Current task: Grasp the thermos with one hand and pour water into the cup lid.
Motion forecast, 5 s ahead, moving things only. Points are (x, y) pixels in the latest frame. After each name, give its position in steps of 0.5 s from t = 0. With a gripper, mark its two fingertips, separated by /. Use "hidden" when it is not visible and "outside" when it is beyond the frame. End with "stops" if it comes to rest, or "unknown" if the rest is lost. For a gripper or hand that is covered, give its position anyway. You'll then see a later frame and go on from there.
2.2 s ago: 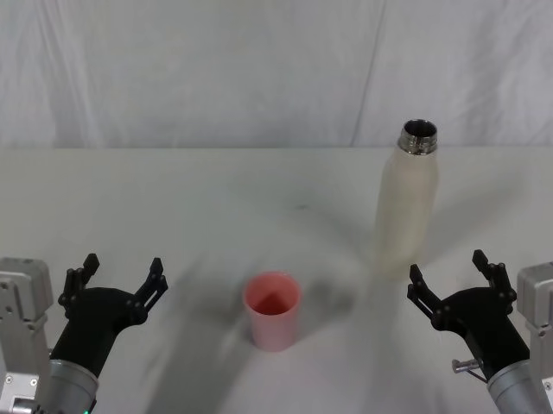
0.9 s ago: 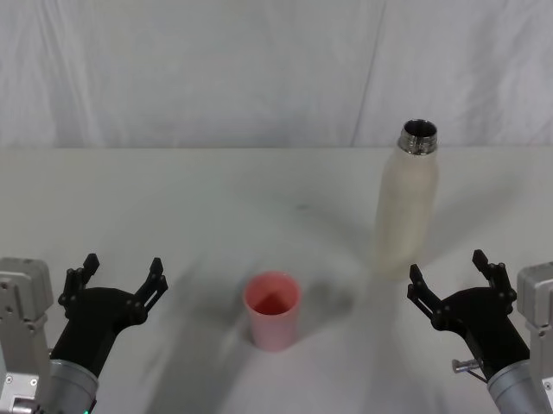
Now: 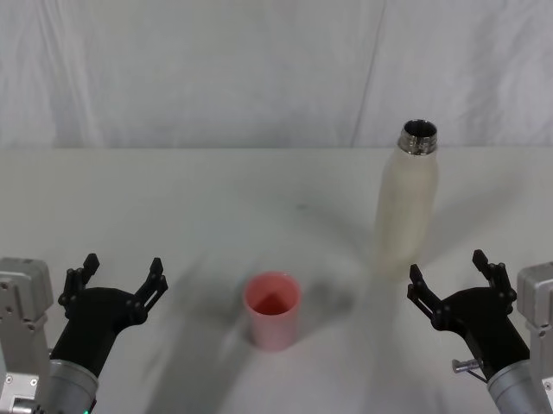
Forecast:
robot's right gripper: (414, 263)/(474, 251) (414, 263)/(474, 251) (414, 263)/(474, 251) (414, 263)/(474, 251) (411, 256)/(467, 245) (409, 243)/(463, 232) (400, 232)/(452, 221) (391, 231)/(441, 221) (386, 231)/(435, 221) (383, 226)/(432, 217) (379, 217)/(427, 208)

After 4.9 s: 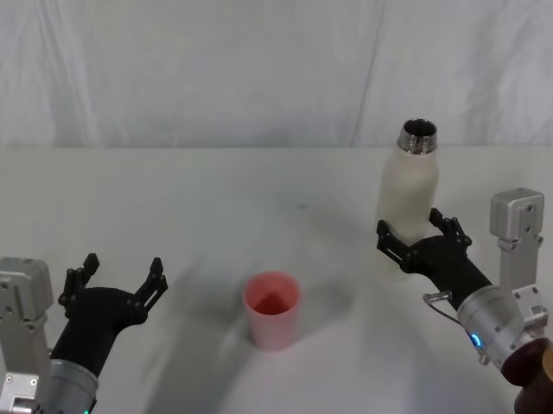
cream thermos bottle: (406, 204) (402, 203) (402, 203) (403, 203) (404, 203) (404, 203) (412, 191) (424, 171) (428, 164) (430, 171) (430, 194)
robot's right gripper: (380, 219)/(429, 210) (375, 215)/(422, 205) (369, 214)/(416, 204) (369, 212)/(416, 203) (371, 212)/(415, 203) (371, 212)/(415, 203) (375, 206)/(420, 197) (389, 185)/(437, 172) (395, 182)/(445, 162) (399, 193)/(450, 166) (404, 216)/(455, 183)

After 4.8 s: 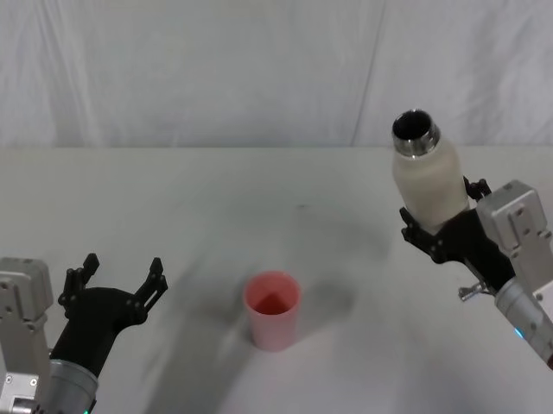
cream thermos bottle: (433, 184) (425, 209) (422, 226) (411, 239) (398, 246) (387, 247) (377, 244) (367, 240) stops
robot's right gripper: (403, 205)/(454, 175) (402, 229)/(451, 193) (403, 244)/(450, 205) (401, 258)/(443, 217) (392, 261)/(426, 217) (385, 260)/(414, 215) (373, 255)/(398, 210) (363, 250)/(387, 205) (362, 244)/(383, 199) (361, 245)/(383, 200) (363, 249)/(382, 205)

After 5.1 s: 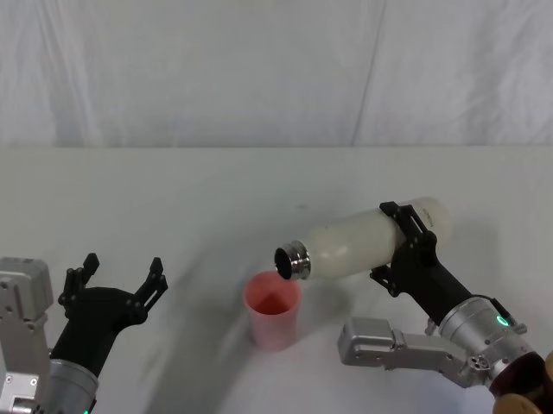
robot's right gripper: (363, 247)/(383, 204) (366, 242)/(384, 198) (363, 240)/(380, 196) (358, 243)/(374, 200) (357, 243)/(371, 200) (358, 240)/(372, 197) (358, 241)/(372, 198) (358, 242)/(372, 199) (358, 240)/(372, 197) stops

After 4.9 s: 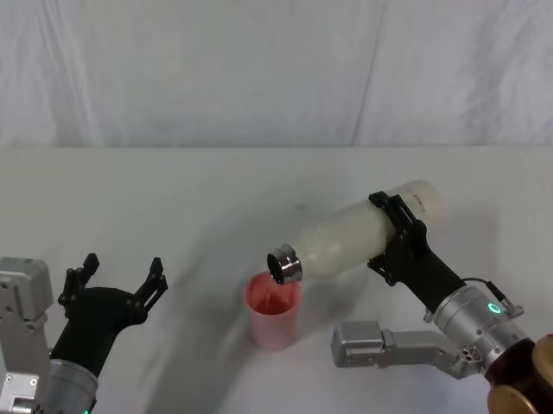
cream thermos bottle: (358, 234) (358, 234) (358, 234) (359, 234) (359, 233) (359, 234) (359, 235) (356, 237) (356, 234) (367, 213) (394, 193)
robot's right gripper: (359, 237)/(372, 194) (360, 234)/(373, 191) (360, 235)/(373, 192) (359, 238)/(372, 195) (360, 237)/(373, 194) (360, 238)/(373, 195) (360, 239)/(373, 196) (359, 241)/(372, 199) (353, 243)/(369, 199) (354, 230)/(383, 184) (375, 210)/(420, 171)

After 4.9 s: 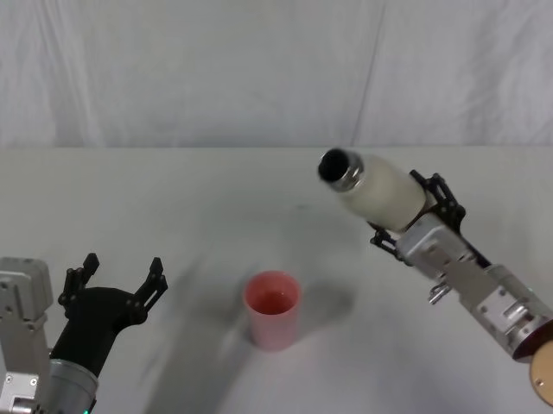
cream thermos bottle: (385, 194) (429, 188) (455, 195) (449, 202) (443, 209) (427, 200) (417, 192) (415, 195) (412, 197) stops
robot's right gripper: (369, 214)/(411, 172) (400, 207)/(451, 178) (417, 213)/(469, 194) (417, 221)/(468, 208) (405, 219)/(453, 210) (392, 212)/(438, 201) (383, 205)/(429, 193) (382, 207)/(426, 195) (379, 208)/(423, 197) stops

